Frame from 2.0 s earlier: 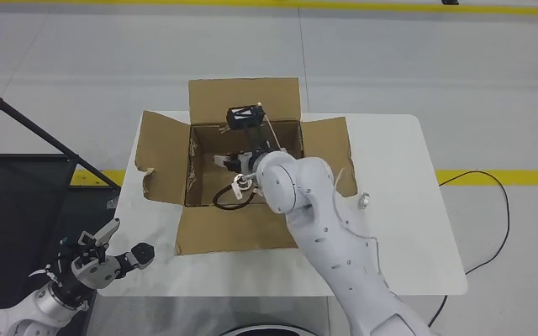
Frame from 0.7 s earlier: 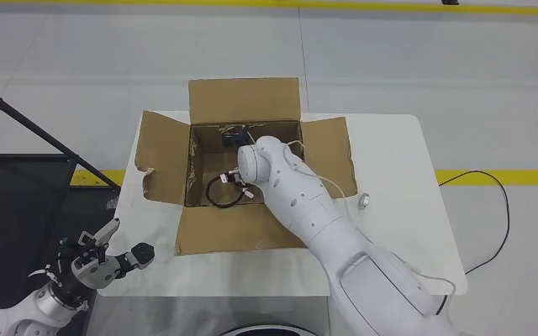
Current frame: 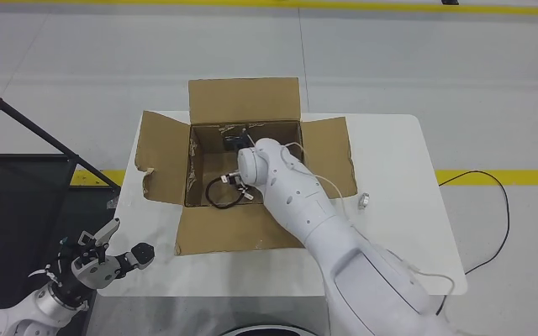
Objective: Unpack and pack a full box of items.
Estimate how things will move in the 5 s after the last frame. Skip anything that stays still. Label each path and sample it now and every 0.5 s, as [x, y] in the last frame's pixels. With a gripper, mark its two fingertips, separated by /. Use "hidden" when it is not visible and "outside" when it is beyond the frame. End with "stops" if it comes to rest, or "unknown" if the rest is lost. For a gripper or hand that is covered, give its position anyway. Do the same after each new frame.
round metal flange: hidden hidden hidden [232, 157] [244, 164] [260, 166] [322, 151] [390, 181] [397, 200] [393, 206] [390, 209]
robot's right gripper: [231, 182]/[250, 179] [237, 182]/[244, 181] [229, 165]/[235, 164] [219, 151]/[225, 149] [253, 165]/[260, 164] [256, 167]/[263, 166] [318, 151]/[325, 152] [392, 184]/[399, 187] [393, 197]/[399, 199] [389, 202]/[396, 205] [380, 203]/[399, 211]

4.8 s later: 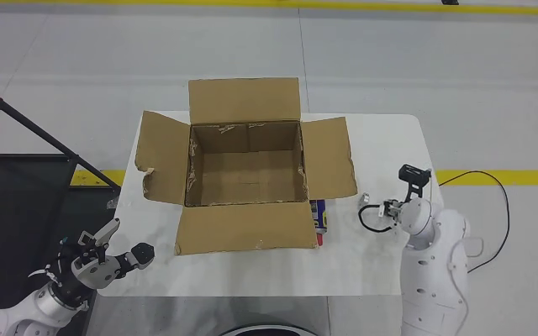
robot's right gripper: [383, 203]/[397, 209] [375, 183]/[412, 201] [348, 146]/[374, 168] [319, 160]/[346, 174] [315, 162]/[344, 174] [335, 162]/[368, 176] [377, 181]/[422, 202] [384, 197]/[410, 209] [379, 200]/[402, 211] stops

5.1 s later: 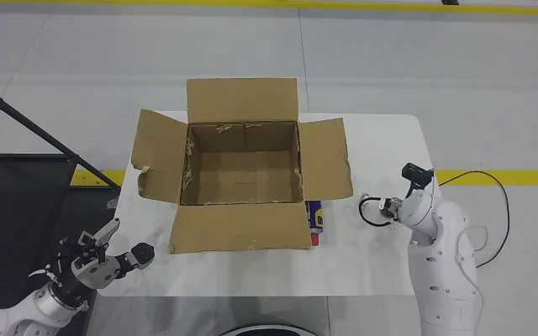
round metal flange: [388, 209] [388, 209] [390, 208] [389, 179] [370, 145] [289, 159] [241, 169] [244, 175] stops
robot's right gripper: [381, 201]/[400, 211] [382, 200]/[396, 207] [387, 200]/[395, 204] [398, 183]/[407, 188] [370, 124]/[379, 127] [264, 131]/[274, 130] [230, 171]/[239, 169] [238, 168]/[246, 166] [230, 171]/[248, 166] [212, 163]/[248, 152] [220, 165]/[270, 148]

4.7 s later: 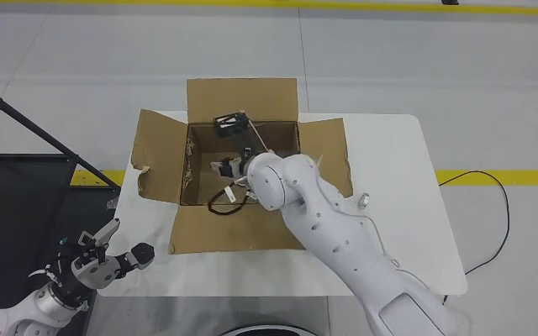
blue spray can with red cap: hidden hidden hidden [313, 213] [313, 213] [313, 213] [313, 213] [315, 213] [333, 206] [370, 184] [331, 145]
robot's right gripper: [208, 166]/[248, 153] [255, 164]/[312, 149] [330, 197]/[388, 196] [327, 227]/[378, 233] [310, 236]/[356, 242] [294, 228]/[339, 231] [289, 226]/[331, 228] [298, 224]/[320, 225] [317, 220]/[339, 223] [373, 197]/[398, 206] [305, 158]/[330, 158]

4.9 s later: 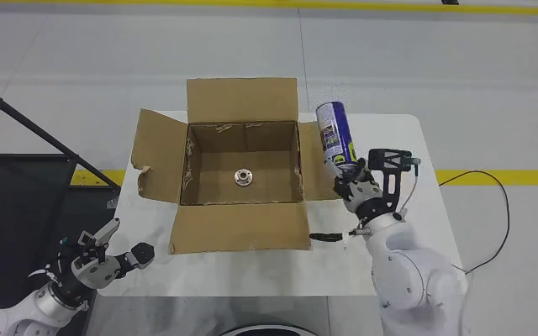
blue spray can with red cap: [338, 143] [306, 154] [273, 165] [262, 168] [262, 167] [266, 169] [271, 171] [276, 171] [274, 172] [270, 174] [269, 175]
robot's left gripper: [153, 251]/[113, 219] [153, 251]/[113, 219] [153, 251]/[113, 219] [153, 251]/[113, 219] [153, 251]/[113, 219] [153, 251]/[113, 219] [153, 251]/[113, 219] [153, 251]/[113, 219] [153, 251]/[113, 219] [186, 255]/[156, 223] [195, 245]/[178, 228]
robot's right gripper: [327, 160]/[352, 162] [256, 170]/[279, 165] [255, 177]/[277, 171] [256, 177]/[278, 171] [258, 179]/[279, 172] [251, 182]/[285, 171] [249, 174]/[293, 161] [287, 153]/[341, 145] [332, 153]/[384, 160] [348, 153]/[397, 166] [350, 154]/[399, 167]

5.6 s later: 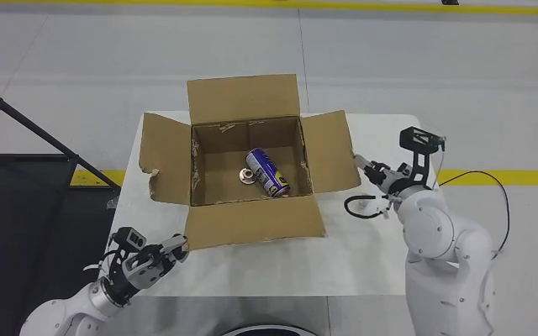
silver metal ring: [364, 201] [364, 201] [364, 201] [367, 196] [373, 185] [379, 174] [300, 163] [233, 161] [224, 183] stops
robot's left gripper: [188, 237]/[187, 236] [181, 237]/[180, 237] [177, 237]/[177, 236] [181, 247]/[163, 228] [177, 254]/[149, 226] [174, 252]/[143, 224] [170, 251]/[136, 223] [158, 250]/[120, 222] stops
robot's right gripper: [352, 156]/[400, 171] [376, 167]/[425, 187] [362, 188]/[402, 203] [351, 193]/[384, 204] [354, 197]/[372, 203] [377, 174]/[378, 174] [319, 121]/[320, 121] [228, 164]/[229, 164] [222, 186]/[223, 186] [216, 189]/[229, 185] [218, 182]/[231, 179]

